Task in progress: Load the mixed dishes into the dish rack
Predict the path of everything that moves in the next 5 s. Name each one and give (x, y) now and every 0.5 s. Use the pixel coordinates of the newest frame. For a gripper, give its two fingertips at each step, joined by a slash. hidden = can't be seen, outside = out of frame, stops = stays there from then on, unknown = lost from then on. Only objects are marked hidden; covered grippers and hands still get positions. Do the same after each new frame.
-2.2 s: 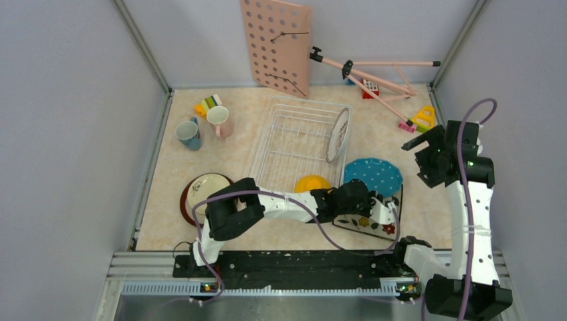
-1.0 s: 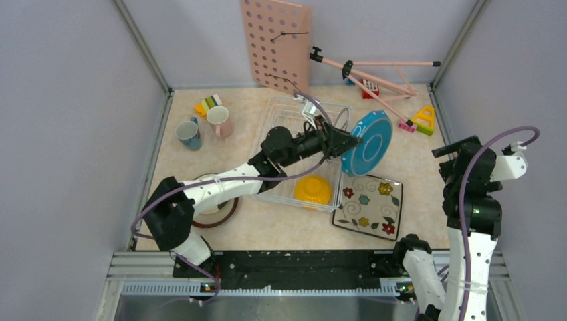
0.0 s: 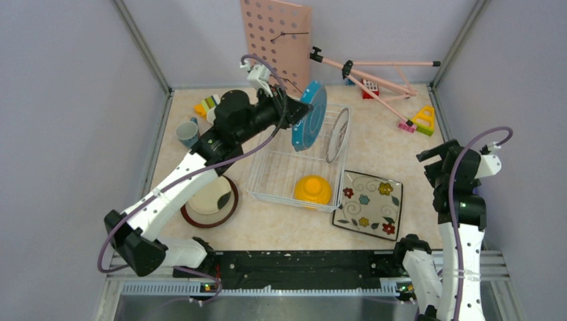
blue polka-dot plate: (309, 116) (313, 121) (319, 120) (323, 121) (322, 131) (329, 135) (329, 134) (329, 134) (329, 134) (329, 134) (327, 128)
robot's left gripper: (308, 104)/(311, 105) (313, 104)/(316, 103) (321, 100)/(324, 99) (319, 110)/(322, 109) (326, 124)/(329, 124) (312, 108)/(335, 110) (272, 141)/(295, 149) (231, 178)/(256, 179) (227, 182)/(247, 177) (244, 183)/(253, 179) (246, 174)/(249, 173)
robot's right gripper: (426, 152)/(440, 176) (422, 155)/(437, 178) (421, 155)/(435, 178) (419, 155)/(434, 178) (419, 155)/(433, 178) (411, 163)/(429, 184) (379, 182)/(396, 197) (355, 187)/(367, 197) (339, 188)/(348, 194) (337, 184)/(339, 186) (335, 176)/(336, 177)

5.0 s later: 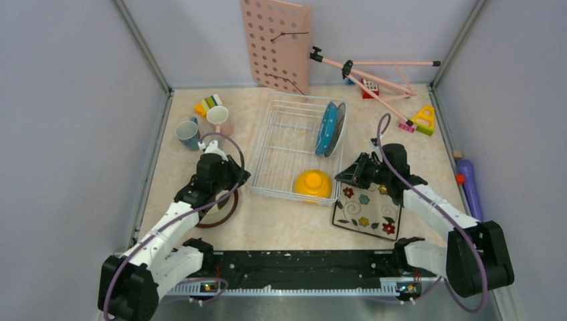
robot's left gripper: (247, 175)/(249, 174) (237, 167)/(253, 161) (246, 163)/(269, 163) (273, 167)/(293, 182) (294, 181)/(308, 203) (301, 187)/(314, 210) (315, 196)/(325, 222) (347, 211)/(343, 240) (353, 213)/(345, 236) (358, 209)/(352, 227) (358, 213)/(356, 218)
robot's right gripper: (335, 177)/(337, 178) (331, 160)/(342, 168) (350, 162)/(370, 173) (370, 194)/(391, 207) (357, 194)/(372, 206) (347, 164)/(360, 176) (357, 156)/(374, 169) (385, 167)/(406, 185) (383, 169)/(401, 185) (370, 158)/(388, 172) (364, 161)/(382, 174)

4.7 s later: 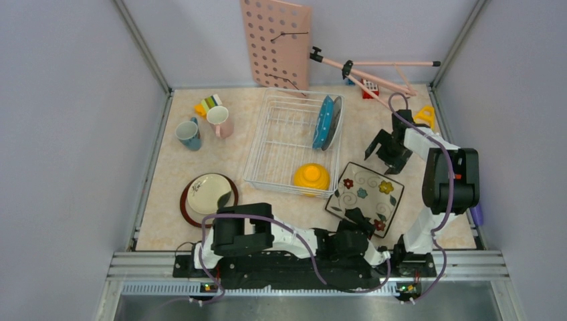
square floral plate: (365, 200) (366, 198) (367, 193) (365, 178) (365, 168) (368, 173) (372, 172) (376, 169) (368, 172) (351, 172) (329, 158)
robot's left gripper: (358, 209)/(353, 223) (358, 216)/(358, 216) (360, 211)/(360, 211) (361, 190)/(361, 191) (361, 191)/(361, 191) (370, 179)/(376, 192) (377, 186)/(378, 187) (375, 180)/(377, 183) (363, 182)/(365, 184) (350, 162)/(352, 163) (319, 137)/(322, 137)
robot's right gripper: (366, 160)/(384, 173) (364, 161)/(382, 174) (382, 143)/(404, 159) (390, 157)/(411, 176) (383, 174)/(384, 175) (385, 175)/(386, 177) (389, 173)/(392, 176) (402, 142)/(421, 161) (424, 142)/(443, 164) (421, 145)/(441, 167) (415, 147)/(434, 167)

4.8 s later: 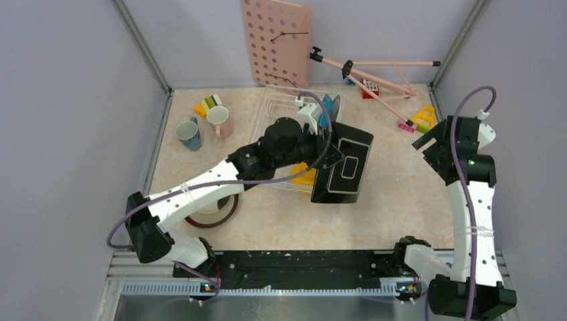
square floral plate: (342, 163) (310, 150) (278, 137) (272, 122) (283, 108) (287, 109) (288, 109) (294, 108) (291, 118) (291, 112) (294, 113)
robot's left gripper: (342, 155)/(344, 155) (305, 134)/(307, 134) (263, 128)/(266, 128) (270, 109)/(273, 108) (285, 89)/(288, 88) (286, 95)/(289, 94) (288, 97)/(291, 96) (292, 96)/(294, 95) (293, 106)/(295, 106) (290, 100)/(292, 100) (294, 103)/(297, 103)
robot's right gripper: (420, 146)/(440, 167) (408, 148)/(427, 166) (388, 145)/(407, 158) (386, 143)/(404, 155) (385, 143)/(403, 155) (384, 140)/(402, 151) (381, 140)/(398, 151) stops

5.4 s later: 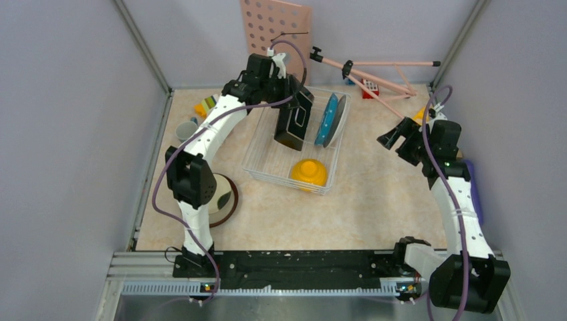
square floral plate: (294, 114) (298, 113) (305, 125) (311, 137) (311, 137) (311, 137) (310, 135) (308, 131) (310, 128) (310, 128) (316, 128)
yellow bowl: (308, 174) (308, 174) (311, 176) (315, 177) (315, 177) (315, 177) (313, 176) (315, 175) (322, 175) (325, 176) (326, 176)
robot's left gripper: (296, 104)/(299, 104) (300, 101)/(302, 101) (306, 93)/(315, 93) (303, 102)/(314, 102) (252, 107)/(271, 104) (242, 141)/(259, 136) (248, 153)/(261, 150) (250, 156)/(259, 154) (260, 164)/(261, 164) (260, 166)/(261, 166) (262, 168)/(263, 168)
robot's right gripper: (379, 138)/(396, 149) (379, 138)/(396, 149) (379, 139)/(396, 149) (376, 140)/(393, 150) (325, 143)/(344, 148) (306, 146)/(324, 151) (317, 147)/(318, 147) (314, 136)/(315, 136) (315, 127)/(316, 127) (317, 120)/(318, 119) (322, 121)/(323, 121)

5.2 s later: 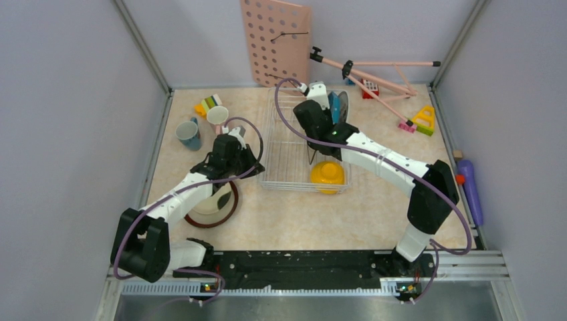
square floral plate: (318, 128) (317, 124) (318, 120) (322, 117) stops
robot's left gripper: (263, 169)/(263, 169) (265, 171)/(266, 171) (267, 172)/(268, 172) (270, 171)/(271, 171) (262, 173)/(278, 170) (226, 167)/(249, 160) (205, 160)/(223, 143) (199, 136)/(214, 118) (205, 134)/(217, 123) (209, 128)/(217, 121) (214, 124)/(214, 124)
robot's right gripper: (323, 120)/(324, 120) (323, 117)/(324, 117) (325, 114)/(339, 115) (325, 111)/(351, 113) (341, 115)/(372, 118) (355, 152)/(385, 154) (350, 169)/(378, 170) (346, 169)/(373, 169) stops

